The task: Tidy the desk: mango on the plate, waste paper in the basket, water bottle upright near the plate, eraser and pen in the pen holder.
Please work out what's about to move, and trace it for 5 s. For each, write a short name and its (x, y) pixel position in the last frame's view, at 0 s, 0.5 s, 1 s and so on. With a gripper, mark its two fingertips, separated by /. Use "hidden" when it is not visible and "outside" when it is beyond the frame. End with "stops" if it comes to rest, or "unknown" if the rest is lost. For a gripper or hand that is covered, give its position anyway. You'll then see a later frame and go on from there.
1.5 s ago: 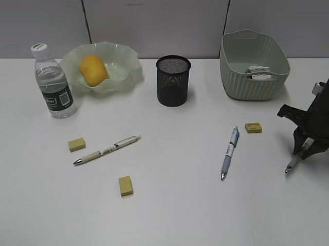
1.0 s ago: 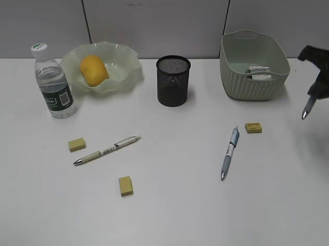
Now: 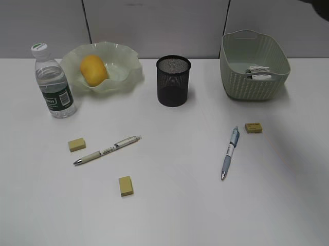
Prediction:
robot's right gripper: outside (181, 18)/(187, 18) (171, 40)/(176, 39) (164, 51)/(179, 48) (180, 23)/(200, 18) (225, 88)/(246, 81) (262, 74)/(287, 66) outside outside stops

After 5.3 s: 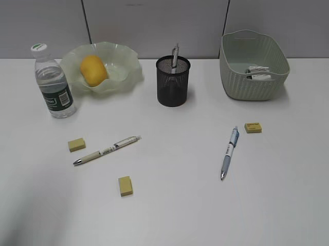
beige and white pen: (107, 150) (107, 150) (107, 150) (107, 150) (107, 150) (102, 147) (101, 145) (125, 90) (156, 24) (169, 23) (175, 47)
robot's left gripper: outside (41, 92)/(61, 105) (85, 117)/(99, 131) (97, 130)/(109, 143) (98, 136)/(108, 149) (99, 141)/(108, 152) (101, 142)/(103, 145) (121, 107)/(124, 109) (163, 3)/(167, 4) (171, 30)/(175, 30) (171, 44)/(181, 44)

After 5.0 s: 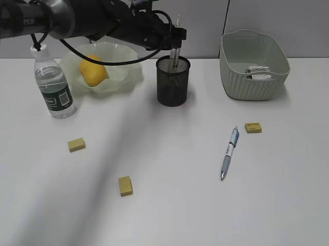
beige and white pen: (175, 46) (174, 59) (173, 73) stops
robot's left gripper: (172, 44)/(180, 44) (169, 34)/(186, 33) (149, 40)/(165, 45) (108, 46)/(127, 52) (43, 88)/(64, 98) outside outside stops
robot's right gripper: outside outside outside outside outside outside outside outside outside (298, 162)/outside (240, 137)/(270, 139)

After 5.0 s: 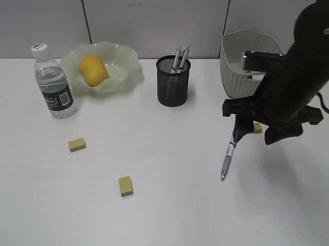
blue and white pen: (230, 153) (230, 153) (230, 153) (231, 153) (226, 146) hidden hidden (170, 28) (169, 42) (170, 55) (170, 67)
robot's right gripper: (237, 136)/(266, 138) (225, 144)/(250, 149) (224, 144)/(244, 149) (224, 149)/(238, 154) (224, 148)/(230, 150) (207, 50)/(212, 51) outside (168, 27)/(172, 27) (167, 44)/(172, 44) (163, 42)/(177, 41) (178, 52)/(193, 50)

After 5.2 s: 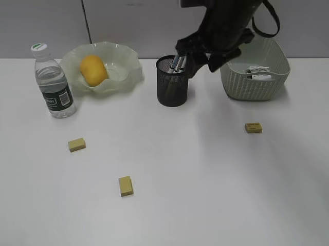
robot's left gripper: outside outside outside outside outside outside outside outside outside (5, 106)/(29, 115) (45, 117)/(63, 128)
robot's right gripper: (189, 73)/(209, 68) (206, 74)/(232, 67) (227, 44)/(258, 38) (290, 117)/(322, 103) outside outside outside outside outside stops

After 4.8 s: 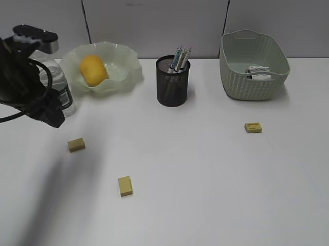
yellow eraser: (77, 145) (77, 145) (77, 145) hidden (75, 145) (76, 139) (110, 86) (140, 67) (168, 58) hidden hidden
robot's left gripper: (36, 112)/(57, 121) (55, 125)/(71, 139) (69, 131)/(82, 145) (69, 138)/(79, 150) (77, 142)/(83, 149) (78, 140)/(84, 145) (108, 85)/(115, 88) (155, 27)/(163, 27) (170, 48)/(179, 48) (166, 53)/(183, 53) (157, 38)/(175, 42)

